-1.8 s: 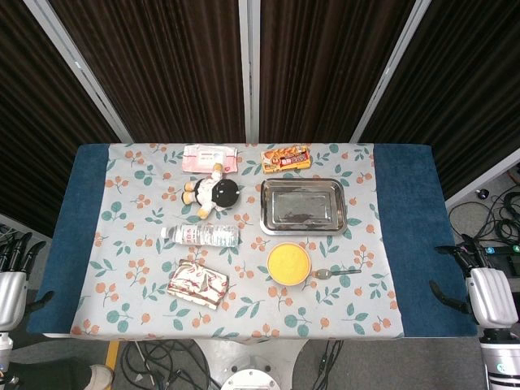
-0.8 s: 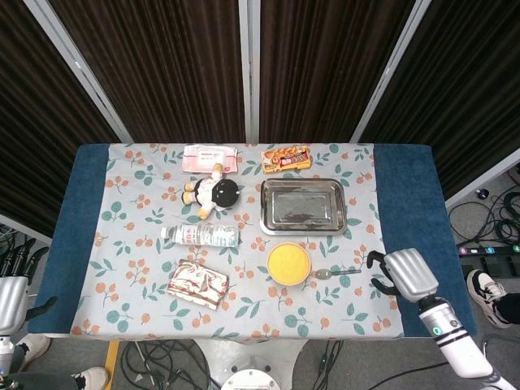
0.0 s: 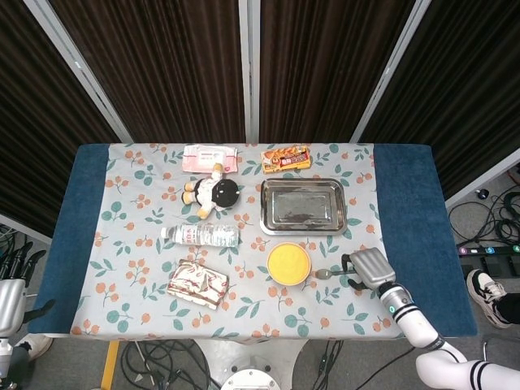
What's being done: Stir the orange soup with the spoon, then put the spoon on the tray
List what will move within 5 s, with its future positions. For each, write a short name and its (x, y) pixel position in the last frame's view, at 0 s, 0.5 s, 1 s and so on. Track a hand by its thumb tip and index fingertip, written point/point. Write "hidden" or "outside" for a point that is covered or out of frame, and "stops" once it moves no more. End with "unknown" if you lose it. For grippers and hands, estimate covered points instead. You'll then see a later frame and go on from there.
metal spoon: (338, 274) (338, 274) (328, 265) (315, 258) (294, 256) (294, 256) (294, 256) (294, 257) (295, 255) (294, 252) (291, 256)
left robot hand: (54, 301)/(45, 251) (53, 300)/(44, 251) (52, 300)/(43, 252) (51, 301)/(41, 252) (48, 303)/(37, 254) (48, 304)/(38, 255) (47, 305)/(36, 255) stops
right robot hand: (349, 280)/(345, 271) (345, 276)/(343, 270) (336, 265)/(332, 259) (324, 256)/(319, 250) (306, 256)/(299, 246) (304, 259)/(297, 248) (303, 258)/(297, 250) (303, 257)/(299, 251) (304, 251)/(300, 247) (299, 248)/(295, 244) (294, 252)/(289, 249)

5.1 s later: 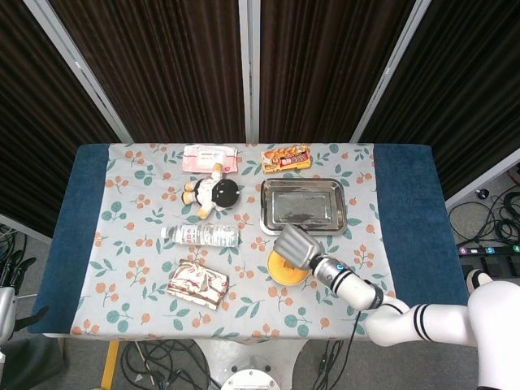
right robot hand: (292, 254)/(288, 250) (298, 249)/(293, 246) (298, 243)/(292, 240) (292, 254)/(287, 250) (300, 252)/(294, 248) (304, 249)/(299, 245) (301, 248)/(295, 245) (296, 251)/(290, 247) (288, 260)/(279, 253) (287, 255)/(276, 247) (283, 263)/(272, 256)

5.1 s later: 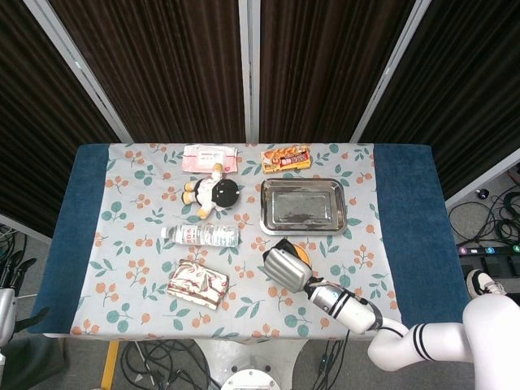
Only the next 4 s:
metal spoon: (285, 267) (285, 260) (287, 258) (286, 258) (293, 240) (300, 220) stops
left robot hand: (48, 308)/(36, 259) (47, 309)/(35, 260) (48, 308)/(36, 259) (48, 307)/(36, 258) (50, 306)/(40, 258) (51, 307)/(41, 258) (50, 308)/(40, 259) (51, 305)/(41, 257) (55, 301)/(47, 253)
right robot hand: (282, 266)/(271, 258) (283, 257)/(272, 247) (284, 255)/(272, 245) (282, 256)/(269, 247) (291, 236)/(279, 228) (306, 220)/(299, 210) (305, 214)/(299, 203) (323, 213)/(318, 193) (390, 232)/(389, 212)

